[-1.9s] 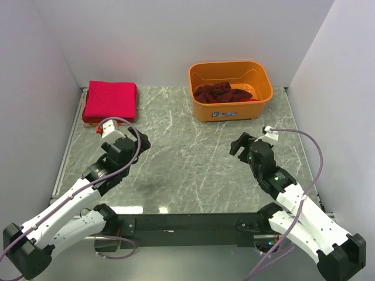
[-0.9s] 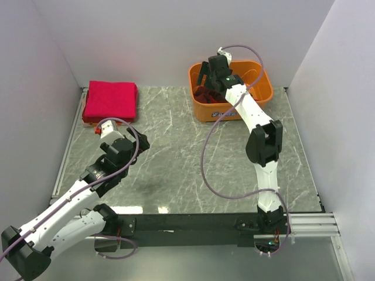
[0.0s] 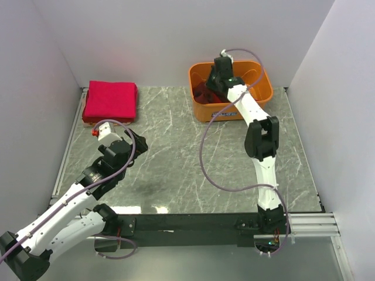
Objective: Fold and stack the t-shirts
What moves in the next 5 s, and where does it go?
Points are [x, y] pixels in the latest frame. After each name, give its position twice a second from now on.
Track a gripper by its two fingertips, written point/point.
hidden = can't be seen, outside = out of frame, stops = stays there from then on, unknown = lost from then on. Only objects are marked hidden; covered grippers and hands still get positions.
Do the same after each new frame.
maroon t-shirt: [219, 93] [221, 68] [182, 101] [194, 165] [194, 165] [194, 165] [194, 165] [191, 159] [182, 131] [173, 115] [173, 86]
robot's left gripper: [126, 148]/[143, 138] [127, 149]/[144, 139] [126, 152]/[142, 141] [117, 168]/[132, 152] [134, 162]/[151, 151] [149, 158]/[163, 152] [155, 155]/[155, 155] [151, 146]/[151, 146] [129, 104]/[129, 104] [101, 63]/[101, 63] [79, 39]/[79, 39]
robot's right gripper: [206, 83]/[206, 83] [219, 38]/[219, 38] [195, 60]/[195, 60] [221, 138]/[234, 141] [225, 158]/[238, 162] [222, 174]/[234, 177] [221, 180]/[233, 181] [225, 179]/[225, 179] [241, 114]/[241, 114] [242, 77]/[242, 77] [251, 51]/[251, 51]

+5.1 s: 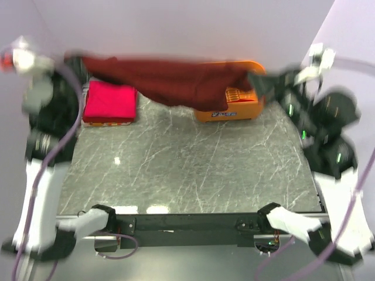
maroon t-shirt: [173, 81] [160, 160] [162, 161] [162, 161] [169, 167] [173, 154] [173, 154] [174, 154] [179, 152] [181, 147] [183, 143]
robot's left gripper: [77, 56]/[77, 56] [92, 181]/[97, 162] [116, 164]/[127, 147] [128, 169]/[141, 154] [134, 158]/[148, 146] [152, 121]/[168, 113] [147, 132]/[164, 125] [151, 157]/[169, 151] [145, 148]/[162, 142] [150, 129]/[167, 126] [130, 162]/[147, 151]
robot's right gripper: [247, 72]/[247, 72] [208, 199]/[218, 201] [185, 146]/[200, 145] [176, 146]/[191, 144] [200, 165]/[216, 165] [200, 183]/[216, 184] [208, 165]/[225, 168] [211, 166]/[225, 172] [242, 161]/[254, 174] [246, 153]/[260, 164] [249, 158]/[264, 169]

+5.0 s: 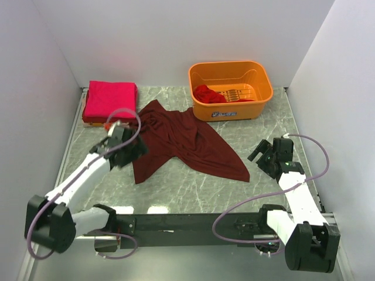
maroon t-shirt: [183, 143] [183, 143] [183, 143] [183, 142] [183, 140] [183, 140] [182, 134] [179, 129] [173, 129] [166, 160] [178, 167]
robot's left gripper: [130, 162]/[147, 151] [129, 190]/[141, 180] [137, 183]/[139, 182] [137, 175]/[137, 175] [132, 161]/[132, 161] [133, 161]/[133, 161] [128, 147]/[128, 147] [95, 94]/[95, 94] [14, 77]/[14, 77] outside [130, 94]/[130, 94]
robot's right gripper: [249, 158]/[264, 169] [248, 157]/[262, 168] [248, 158]/[262, 170] [245, 161]/[260, 172] [239, 169]/[253, 179] [242, 172]/[250, 178] [245, 159]/[245, 159] [269, 108]/[269, 108] [324, 96]/[324, 96] [332, 102]/[332, 102] [268, 117]/[268, 117]

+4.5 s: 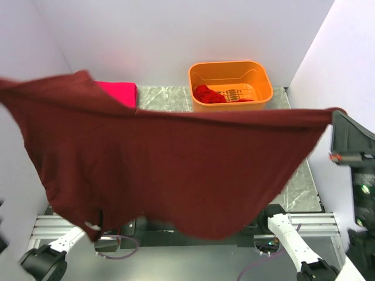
maroon t-shirt: [165, 159] [177, 166] [189, 173] [190, 175] [190, 180] [190, 182] stops
robot's left gripper: outside [129, 89]/[129, 89] [145, 104]/[145, 104] [140, 109]/[140, 109] [134, 133]/[134, 133] [128, 148]/[128, 148] [132, 165]/[132, 165] [135, 177]/[135, 177] [130, 184]/[145, 170] [128, 152]/[140, 137] [135, 149]/[146, 135]
robot's right gripper: [335, 104]/[335, 104] [270, 114]/[270, 114] [251, 124]/[251, 124] [252, 124]/[252, 124] [255, 127]/[255, 127] [258, 130]/[258, 130] [259, 132]/[259, 132] [259, 139]/[260, 140] [254, 138]/[266, 145] [183, 145]/[195, 143] [151, 152]/[158, 149]

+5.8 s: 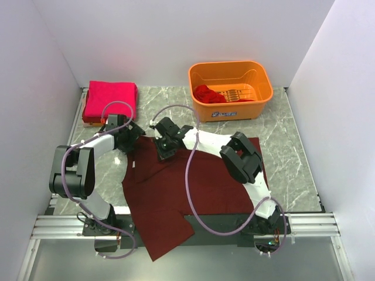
robot's right gripper: [159, 160]/[159, 160] [163, 164]/[163, 164] [150, 150]/[154, 148] [157, 156]/[157, 156] [161, 160]/[161, 160] [162, 161]/[163, 161] [158, 160]/[163, 157] [161, 158]/[161, 158] [162, 161]/[162, 161] [169, 168]/[169, 168] [176, 167]/[187, 162]

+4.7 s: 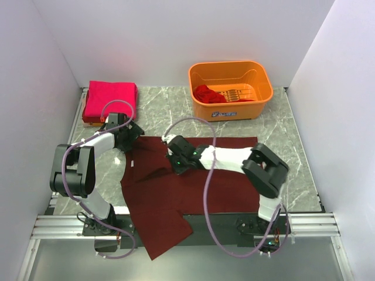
maroon t-shirt: [188, 183] [187, 183] [187, 183] [187, 182] [188, 172] [188, 165] stops
robot's left gripper: [131, 147]/[143, 134] [128, 150]/[141, 136] [128, 152]/[142, 139] [135, 152]/[150, 140] [139, 140]/[154, 129] [141, 132]/[156, 122] [136, 143]/[152, 132] [144, 202]/[163, 195] [145, 224]/[158, 221] [153, 223]/[154, 223] [153, 217]/[153, 217]
robot's right gripper: [173, 170]/[173, 170] [182, 160]/[196, 156] [215, 143]/[230, 146] [232, 144]/[245, 150] [235, 139]/[247, 146] [236, 134]/[247, 141] [240, 137]/[252, 145] [243, 140]/[256, 149] [245, 141]/[257, 150] [248, 157]/[260, 167] [245, 178]/[256, 190]

